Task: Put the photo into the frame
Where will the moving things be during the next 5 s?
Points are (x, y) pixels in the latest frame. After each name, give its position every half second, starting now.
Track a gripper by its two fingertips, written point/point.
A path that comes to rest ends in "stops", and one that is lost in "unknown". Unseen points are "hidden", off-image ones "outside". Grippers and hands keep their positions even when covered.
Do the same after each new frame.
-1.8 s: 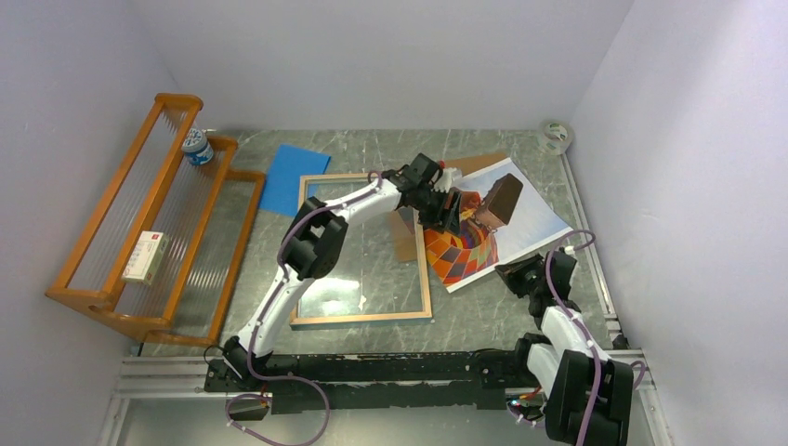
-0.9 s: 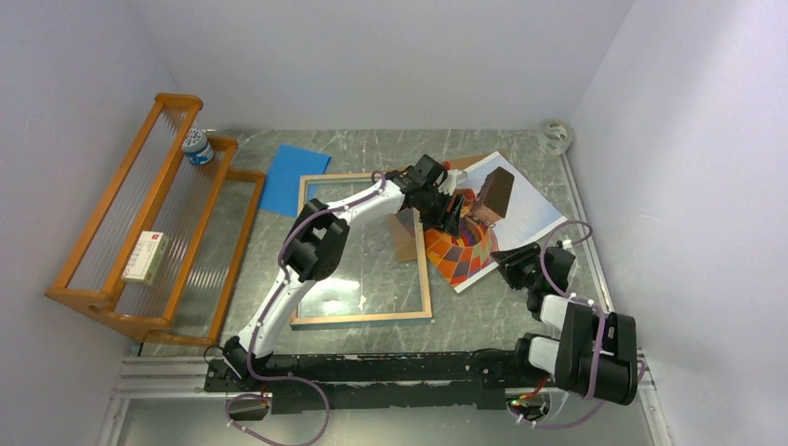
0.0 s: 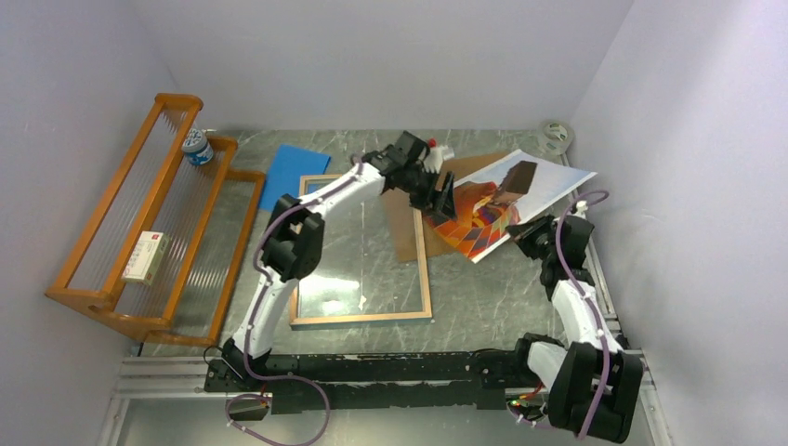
hot-air balloon photo: (507, 205) (527, 172) (483, 159) (448, 151) (440, 167) (436, 164) (386, 157) (362, 139) stops
robot's left gripper: (437, 214)/(455, 218) (381, 172)/(405, 166) (372, 191)/(391, 172) (387, 191)/(391, 171) (375, 182)/(377, 167) (373, 176)/(373, 176) (356, 141)/(356, 141) (344, 118)/(344, 118) (335, 108)/(335, 108) stops
robot's right gripper: (509, 227)/(509, 227) (526, 192)/(526, 192) (495, 173)/(495, 173) (458, 169)/(458, 169) (458, 182)/(458, 182) (455, 180)/(455, 182) (461, 193)/(478, 204) (419, 209)/(447, 198) (390, 216)/(417, 191) (385, 201)/(404, 188) (388, 192)/(396, 187)

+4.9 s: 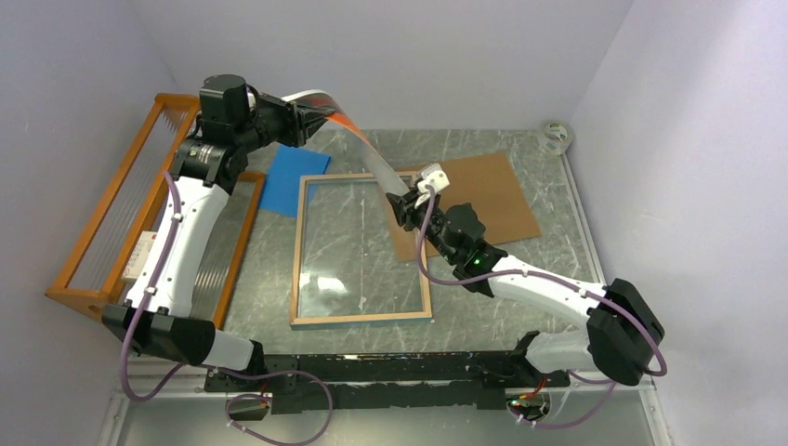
hot-air balloon photo: (362, 143) (363, 153) (356, 176) (348, 199) (338, 218) (361, 233) (361, 242) stops
robot's left gripper: (332, 110)/(332, 110) (328, 108)/(328, 108) (324, 128)/(318, 90) (283, 123)/(293, 90) (265, 146)/(294, 127) (266, 176)/(297, 159) (284, 207)/(314, 192) (271, 222)/(297, 205) (278, 228)/(303, 211) stops
robot's right gripper: (387, 193)/(395, 188) (396, 186)/(398, 185) (402, 188)/(402, 188) (388, 191)/(388, 191) (339, 194)/(339, 194) (386, 214)/(386, 214) (398, 229)/(398, 229) (393, 227)/(393, 227) (389, 227)/(395, 229) (393, 230)/(418, 235) (405, 227)/(430, 231)

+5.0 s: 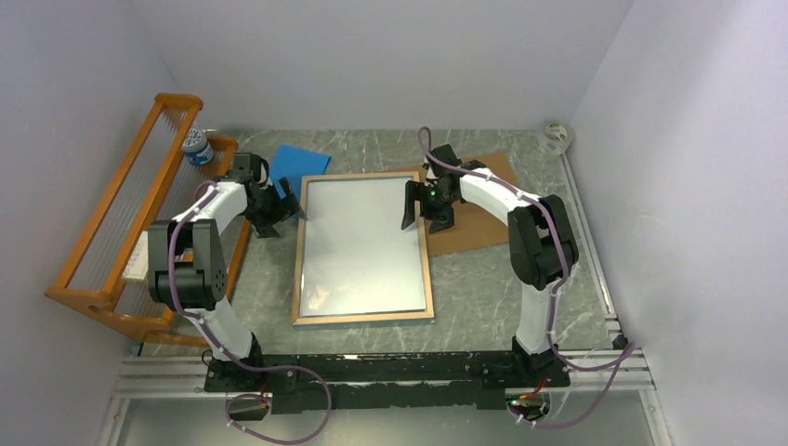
hot-air balloon photo: (363, 245) (350, 249) (340, 252) (337, 253) (337, 253) (337, 253) (338, 252) (339, 251) (336, 251) (332, 251) (321, 255)
wooden picture frame: (363, 246) (350, 250) (340, 253) (337, 254) (337, 254) (337, 254) (338, 253) (339, 253) (336, 252) (332, 252) (321, 256)
robot's left gripper: (280, 234)/(305, 218) (276, 236)/(302, 221) (274, 236)/(300, 220) (275, 232)/(301, 216) (270, 232)/(297, 217) (269, 246)/(289, 235) (273, 244)/(278, 241) (269, 245)/(281, 239) (268, 243)/(277, 239) (249, 231)/(262, 226) (257, 225)/(273, 218)
robot's right gripper: (404, 227)/(429, 232) (388, 234)/(411, 237) (382, 232)/(404, 235) (414, 184)/(438, 189) (405, 170)/(430, 170) (402, 167)/(427, 163) (408, 172)/(432, 167) (434, 188)/(457, 185) (448, 208)/(472, 208) (417, 225)/(438, 224) (390, 239)/(401, 238)

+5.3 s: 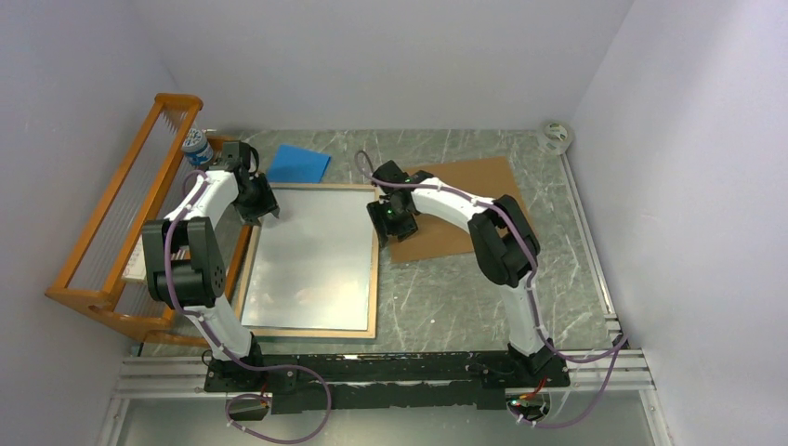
hot-air balloon photo: (313, 257) (310, 259) (310, 259) (310, 259) (310, 259) (310, 259) (308, 263) (307, 270) stops
wooden picture frame: (313, 259) (310, 260) (310, 260) (310, 260) (310, 260) (310, 260) (308, 264) (307, 271) stops
brown backing board: (454, 208) (456, 207) (468, 197) (470, 195) (470, 195) (472, 196) (477, 204) (480, 214) (481, 217) (458, 220) (433, 225)
robot's left gripper: (261, 224)/(277, 216) (266, 222)/(281, 214) (289, 212)/(305, 203) (339, 177)/(363, 170) (372, 165)/(391, 159) (391, 165)/(407, 160) (395, 190)/(406, 185) (395, 201)/(406, 197) (402, 196)/(413, 192) (381, 201)/(395, 199) (349, 236)/(371, 234)
robot's right gripper: (381, 246)/(398, 241) (393, 246)/(411, 237) (418, 241)/(433, 237) (444, 201)/(465, 208) (460, 235)/(477, 250) (461, 239)/(476, 255) (470, 239)/(483, 258) (474, 249)/(484, 269) (474, 255)/(485, 274) (454, 262)/(467, 279) (449, 260)/(464, 276)

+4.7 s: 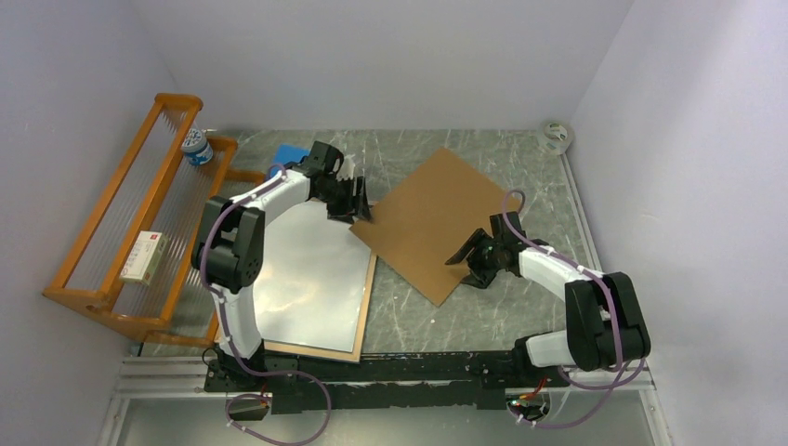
hot-air balloon photo: (307, 272) (307, 272) (307, 272) (307, 272) (307, 272) (307, 272) (307, 272) (307, 272) (307, 272) (331, 266) (370, 256)
wooden picture frame: (307, 274) (307, 274) (307, 274) (307, 274) (307, 274) (307, 274) (307, 274) (307, 274) (307, 274) (331, 267) (370, 257)
brown backing board: (437, 224) (432, 225) (432, 225) (429, 223) (426, 217) (426, 205) (391, 152) (345, 123) (320, 126) (316, 133) (316, 143)
robot's left gripper: (357, 223)/(373, 221) (350, 222)/(375, 221) (371, 197)/(393, 193) (379, 202)/(396, 195) (383, 198)/(388, 194) (390, 176)/(390, 176) (357, 119)/(357, 119) (313, 99)/(313, 99) (287, 101)/(287, 101) (286, 108)/(286, 108) (287, 115)/(287, 115)
robot's right gripper: (447, 263)/(461, 279) (456, 255)/(472, 269) (460, 255)/(477, 268) (452, 248)/(467, 261) (448, 246)/(462, 259) (445, 244)/(460, 256) (437, 236)/(459, 248) (390, 243)/(411, 245) (373, 247)/(394, 245) (386, 245)/(395, 244) (431, 224)/(439, 224)

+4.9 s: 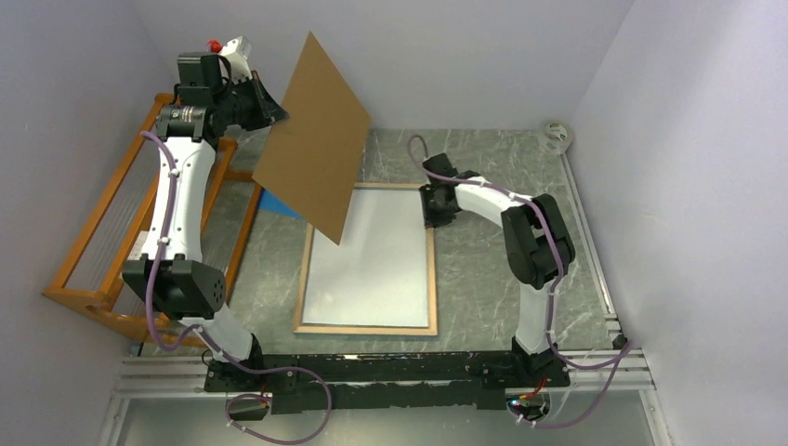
hot-air balloon photo: (368, 256) (385, 251) stops
wooden picture frame: (368, 257) (385, 254) stops
brown backing board: (316, 142) (315, 150) (343, 148) (359, 124) (375, 140) (386, 132) (398, 134) (403, 142) (393, 158) (389, 194) (391, 218)
robot's left gripper: (287, 114)/(287, 114) (286, 122)/(286, 122) (321, 127)/(321, 127) (354, 105)/(354, 105) (397, 134)/(397, 134) (403, 132)/(403, 132) (397, 118)/(419, 156) (350, 124)/(382, 142) (278, 147)/(308, 141) (283, 188)/(304, 174) (301, 212)/(314, 199)
robot's right gripper: (426, 226)/(433, 226) (430, 199)/(460, 200) (413, 150)/(440, 165) (396, 111)/(417, 134) (406, 97)/(421, 122) (415, 115)/(418, 120) (430, 127)/(430, 127) (431, 140)/(431, 141) (429, 152)/(429, 152) (428, 182)/(428, 182) (430, 203)/(430, 203)

